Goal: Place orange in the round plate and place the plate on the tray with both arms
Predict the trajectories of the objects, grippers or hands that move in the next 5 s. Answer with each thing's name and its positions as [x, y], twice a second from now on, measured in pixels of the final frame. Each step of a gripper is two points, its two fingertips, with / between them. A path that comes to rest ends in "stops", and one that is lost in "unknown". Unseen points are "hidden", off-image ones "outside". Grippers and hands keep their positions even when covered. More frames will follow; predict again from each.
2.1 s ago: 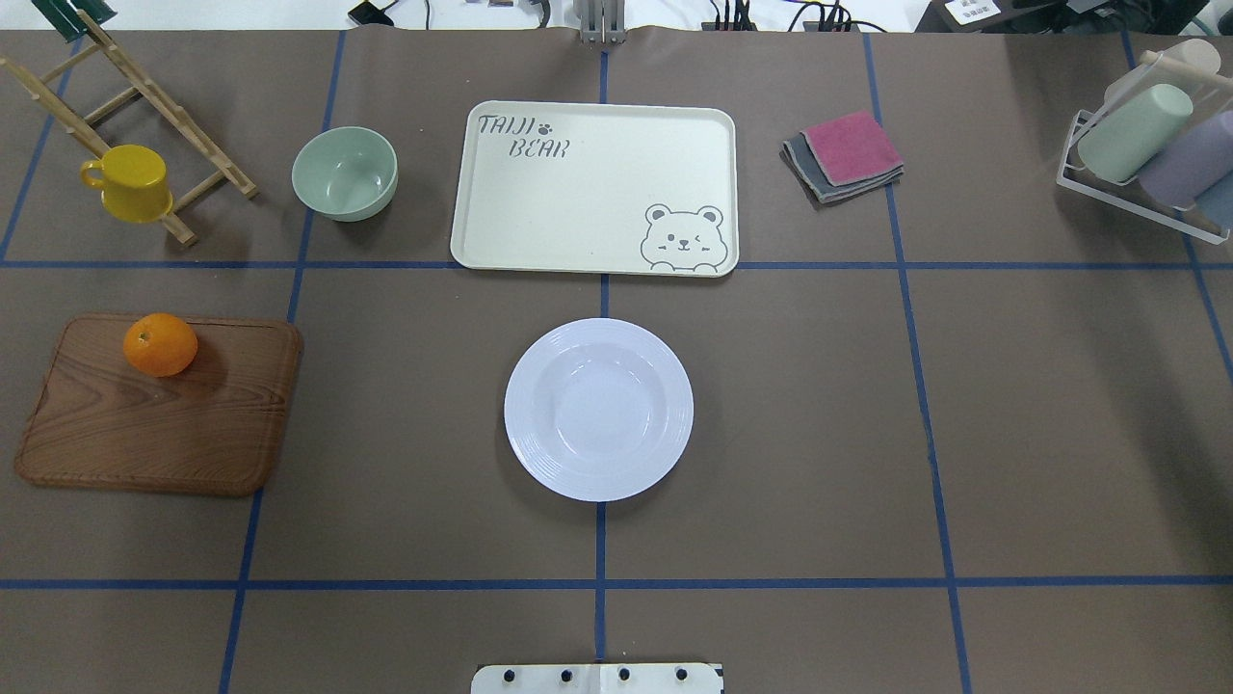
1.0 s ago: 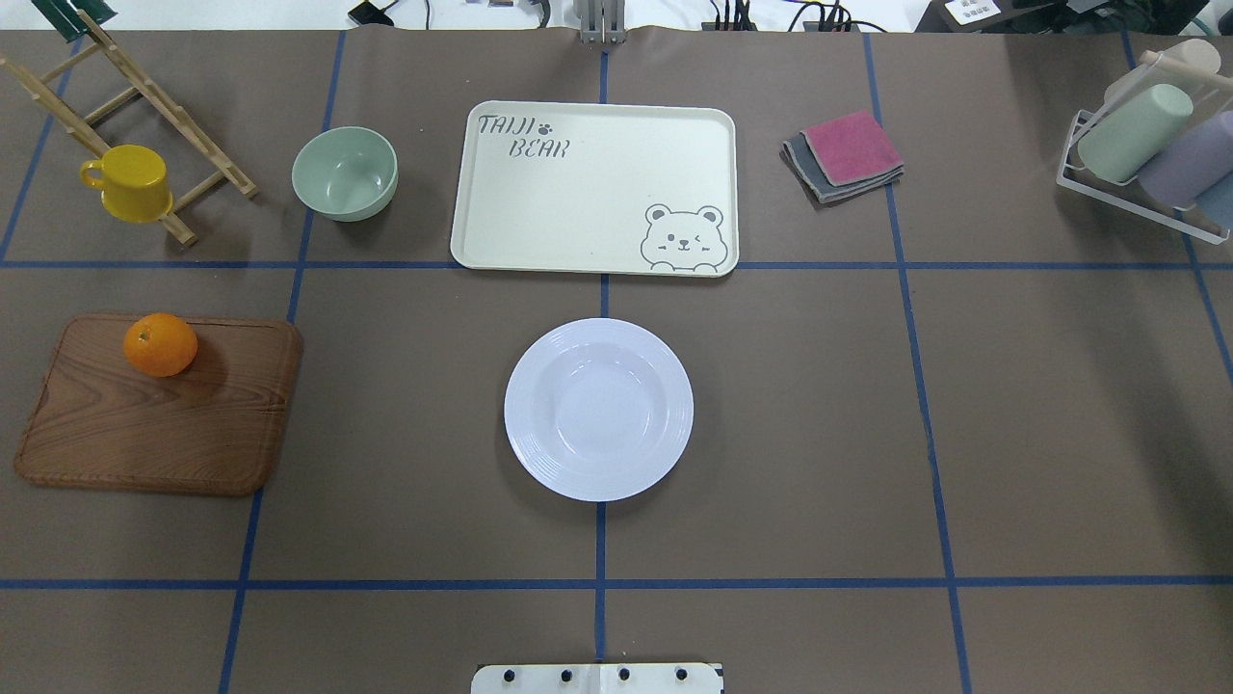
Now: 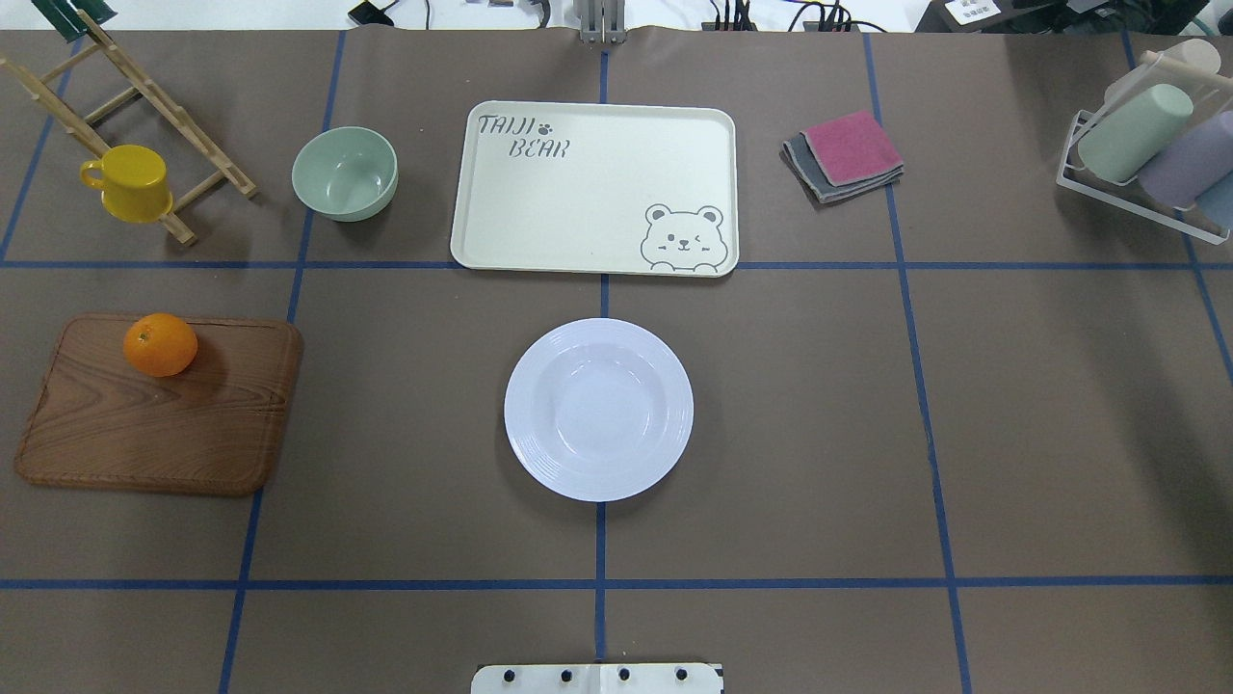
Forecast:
robot's left gripper: outside outside outside outside outside outside [59, 259]/[112, 297] [104, 294]/[154, 332] [124, 324]/[171, 362] [129, 331]/[176, 370] [144, 331]/[190, 369]
robot's right gripper: outside outside outside outside [1202, 270]/outside [1151, 265]/[1210, 248] [1139, 266]/[1196, 246] [1134, 272]/[1190, 252] stops

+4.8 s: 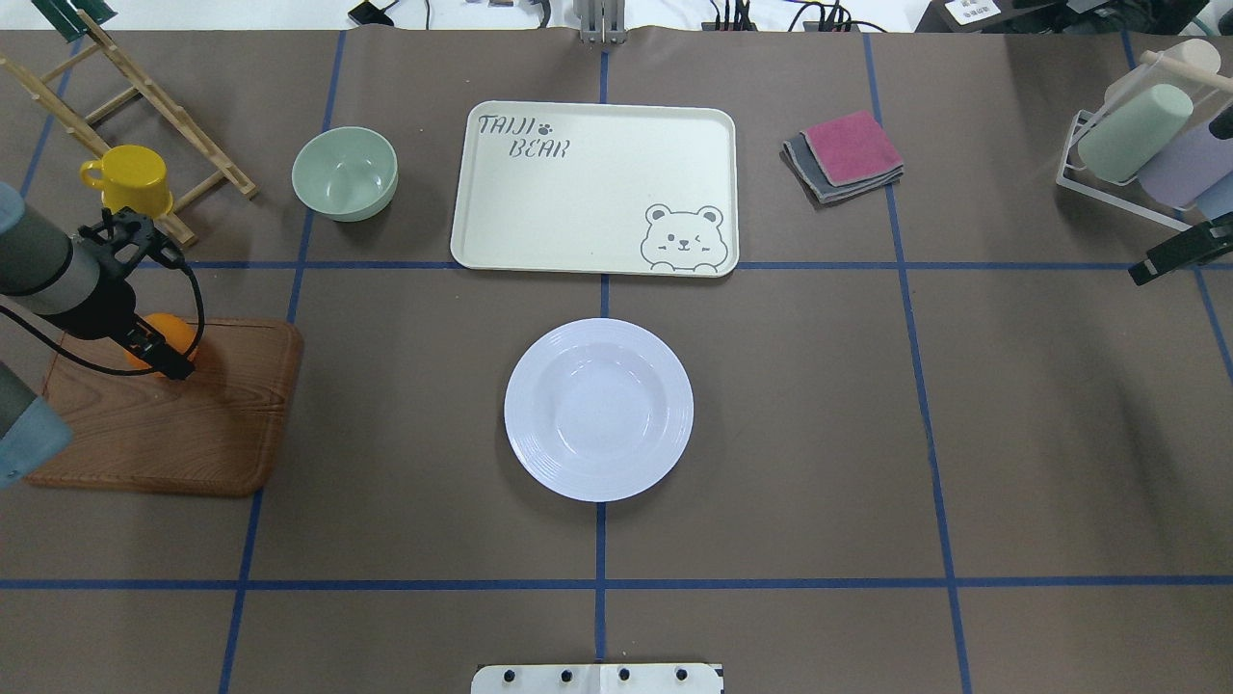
orange: [160, 345] [199, 337] [355, 330] [522, 367] [603, 409] stops
robot's left gripper: [138, 332]/[185, 371] [178, 330]/[216, 359] [322, 306]/[377, 316] [520, 361]/[580, 369] [574, 406]/[632, 415] [570, 411]/[627, 420] [562, 398]/[630, 409] [553, 362]/[626, 371] [393, 295]/[470, 310] [319, 252]/[397, 269] [302, 233]/[380, 247]
robot's right gripper: [1136, 277]/[1193, 259] [1136, 278]/[1193, 259] [1133, 278]/[1190, 259] [1131, 278]/[1187, 260] [1128, 278]/[1184, 259] [1127, 279]/[1182, 259] [1125, 280]/[1180, 261] [1116, 280]/[1171, 261] [989, 302]/[1050, 292] [813, 310]/[880, 310] [721, 295]/[784, 320]

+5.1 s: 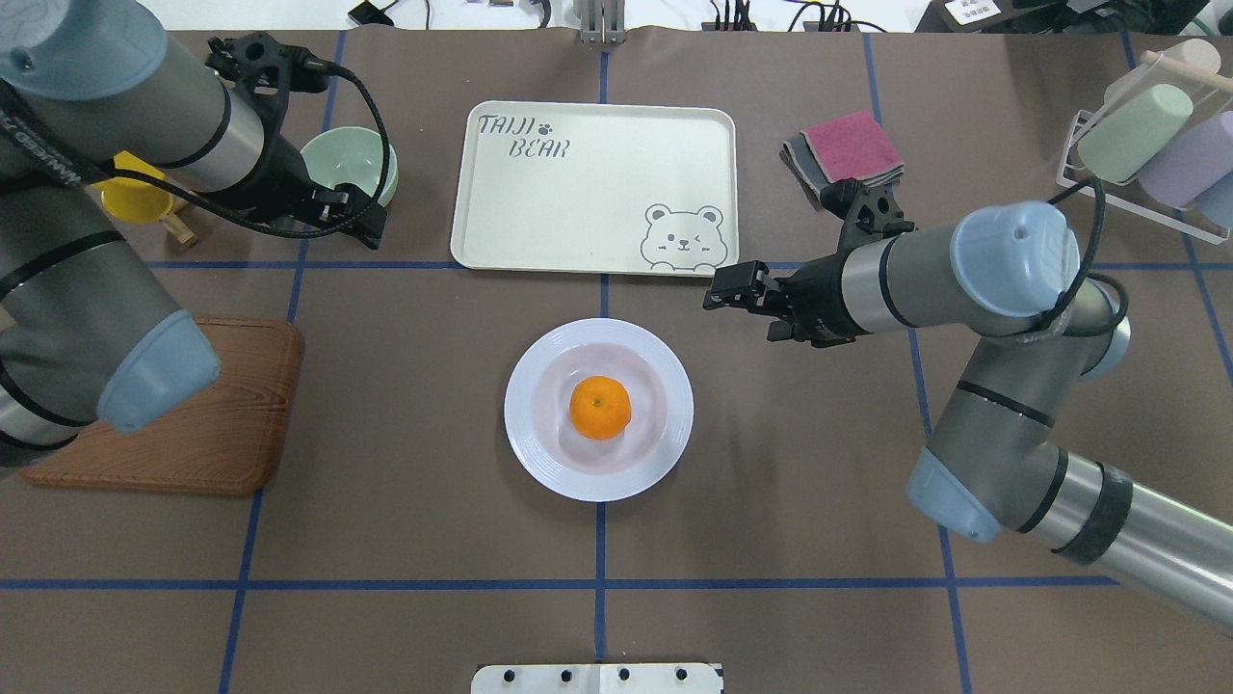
orange: [599, 407] [599, 407] [599, 407] [599, 407] [599, 407] [587, 400] [584, 396] [579, 388] [572, 374] [570, 236] [582, 159]
white round plate: [599, 409] [599, 409] [599, 409] [599, 409] [599, 409] [587, 404] [584, 398] [585, 394] [586, 384] [591, 253] [599, 177]
robot's left gripper: [295, 225]/[374, 239] [246, 190]/[325, 208] [78, 162]/[152, 195] [42, 154]/[115, 188] stops
robot's right gripper: [709, 303]/[768, 331] [696, 339]/[739, 377] [682, 398]/[725, 423] [659, 419]/[701, 440] [641, 416]/[679, 440] [648, 416]/[658, 424] [652, 405]/[660, 413] [655, 409]/[659, 414] [654, 381]/[655, 382] [660, 282]/[661, 284] [654, 207]/[654, 210]

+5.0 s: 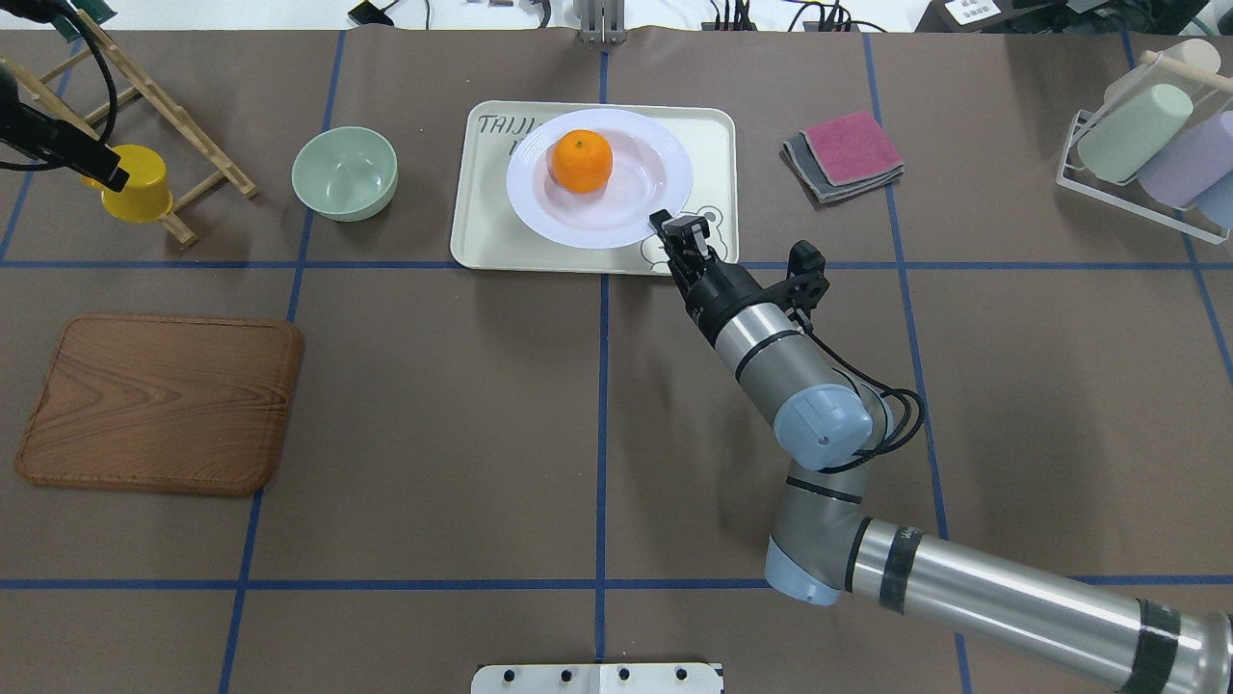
robot's left gripper: [42, 151]/[119, 181] [44, 152]/[121, 182] [48, 151]/[124, 180] [49, 150]/[125, 179] [49, 151]/[127, 179] [51, 148]/[129, 176] [45, 147]/[120, 181] [20, 163]/[85, 209] outside/[26, 208] outside outside
robot's right gripper: [655, 210]/[655, 212] [644, 198]/[645, 201] [642, 206]/[643, 208] [636, 201]/[639, 216] [645, 175]/[658, 229] [751, 211]/[772, 264] [965, 230]/[1004, 253] [1173, 286]/[1220, 262] outside outside outside

